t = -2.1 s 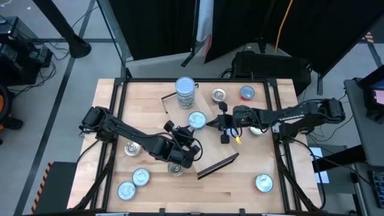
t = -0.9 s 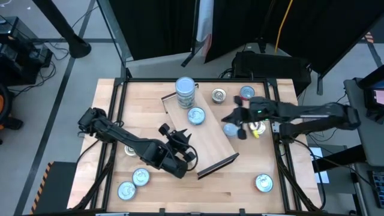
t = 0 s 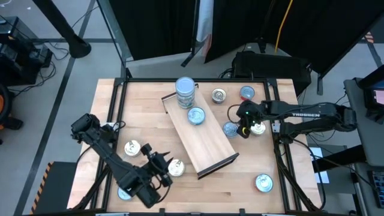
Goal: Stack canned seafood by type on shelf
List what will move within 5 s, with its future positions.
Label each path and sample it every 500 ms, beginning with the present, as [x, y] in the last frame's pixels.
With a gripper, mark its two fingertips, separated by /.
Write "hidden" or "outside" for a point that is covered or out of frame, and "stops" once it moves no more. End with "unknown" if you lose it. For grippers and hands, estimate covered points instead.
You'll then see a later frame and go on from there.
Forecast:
blue tuna can: [230, 130] [230, 130] [230, 130] [230, 130] [238, 127] [239, 127] [236, 129] [236, 130] [239, 130] stops
robot's left gripper: [170, 152]/[173, 157] [171, 158]/[175, 163] [172, 160]/[175, 165] [172, 160]/[175, 165] [171, 160]/[175, 165] stops
robot's right gripper: [239, 124]/[239, 124] [241, 130]/[241, 130] [238, 132]/[238, 132] [238, 133]/[238, 133] [242, 133]/[242, 133] [245, 133]/[245, 133] [245, 132]/[247, 130] [242, 132]/[242, 132] [241, 133]/[241, 133] [248, 133]/[248, 133] [249, 135]/[249, 135]

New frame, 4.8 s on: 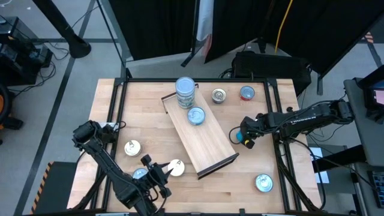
blue tuna can: [242, 134] [242, 124] [243, 123] [243, 122] [243, 121] [244, 125] [245, 128] [245, 128] [244, 129] stops
robot's right gripper: [249, 133]/[249, 133] [249, 134]/[249, 134] [245, 125]/[245, 125] [245, 124]/[245, 124] [246, 125]/[246, 125] [245, 128]/[245, 128] [245, 134]/[245, 134] [249, 141]/[249, 141] [254, 140]/[256, 132] [245, 138]/[239, 127] [244, 138]/[236, 128]

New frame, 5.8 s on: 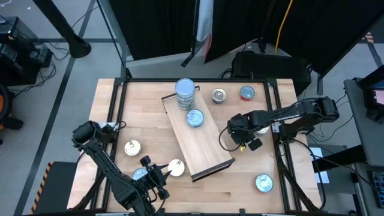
blue tuna can: [239, 131] [241, 128] [221, 117] [196, 119] stops
robot's left gripper: [169, 165]/[172, 170] [169, 162]/[172, 167] [170, 152]/[173, 156] [170, 145]/[173, 149] [169, 145]/[172, 149] [169, 145]/[172, 150] [169, 145]/[171, 150] [169, 146]/[171, 150] [169, 146]/[171, 150] [161, 151]/[164, 155] [150, 190]/[152, 195]
robot's right gripper: [244, 138]/[241, 134] [243, 132]/[242, 127] [219, 118]/[220, 112] [194, 117]/[196, 113] [189, 111]/[191, 107] [189, 114]/[191, 111] [190, 113]/[193, 109] [189, 115]/[195, 106] [189, 115]/[195, 105] [206, 118]/[210, 105] [228, 121]/[230, 113]

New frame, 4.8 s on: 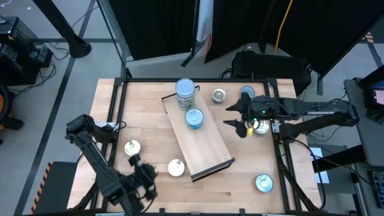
blue tuna can: hidden [127, 191] [127, 191] [127, 191] [127, 190] [127, 190] [128, 190] [133, 180] [135, 172] stops
blue tuna can: hidden [141, 177] [141, 177] [141, 177] [141, 177] [141, 177] [141, 176] [145, 168] [149, 160] stops
robot's left gripper: [156, 167]/[158, 173] [133, 205]/[136, 210] [124, 199]/[129, 202] [131, 198]/[131, 198] [133, 196]/[133, 197] [130, 194]/[130, 194] [135, 193]/[135, 193] [143, 188]/[143, 188] [141, 183]/[141, 183] [127, 167]/[135, 172] [126, 166]/[136, 173]
robot's right gripper: [223, 121]/[225, 110] [230, 120]/[231, 116] [230, 118]/[230, 118] [230, 120]/[230, 120] [230, 120]/[230, 120] [230, 120]/[230, 120] [230, 120]/[230, 120] [230, 120]/[230, 120] [230, 120]/[230, 120] [230, 123]/[230, 122] [231, 125]/[231, 124]

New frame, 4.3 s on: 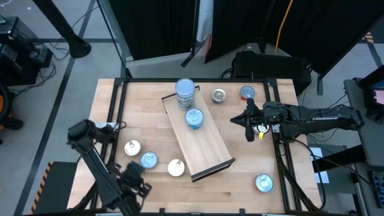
blue tuna can: [136, 171] [136, 170] [136, 169] [136, 169] [152, 158] [178, 122] [196, 116] stops
robot's left gripper: [135, 173]/[139, 175] [125, 166]/[135, 173] [128, 166]/[137, 174] [132, 168]/[136, 172] [147, 156]/[151, 162] [171, 118]/[175, 122] [190, 113]/[193, 116] [191, 111]/[195, 113] [188, 110]/[194, 113] [185, 111]/[193, 116] [175, 117]/[184, 124]

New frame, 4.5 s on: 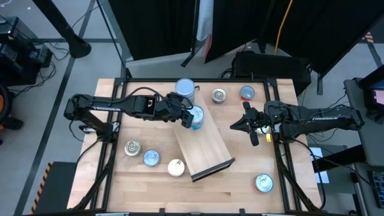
robot's left gripper: [185, 111]/[193, 116] [175, 117]/[184, 124] [167, 127]/[174, 139] [168, 143]/[175, 154] [159, 143]/[167, 153] stops
robot's right gripper: [230, 128]/[230, 127] [231, 127]/[231, 126] [230, 103]/[230, 103] [233, 94]/[233, 94] [244, 97]/[244, 97] [245, 98]/[245, 98] [245, 98]/[245, 98] [245, 96]/[245, 96] [245, 97]/[245, 97] [242, 103]/[242, 103] [246, 97]/[248, 95]

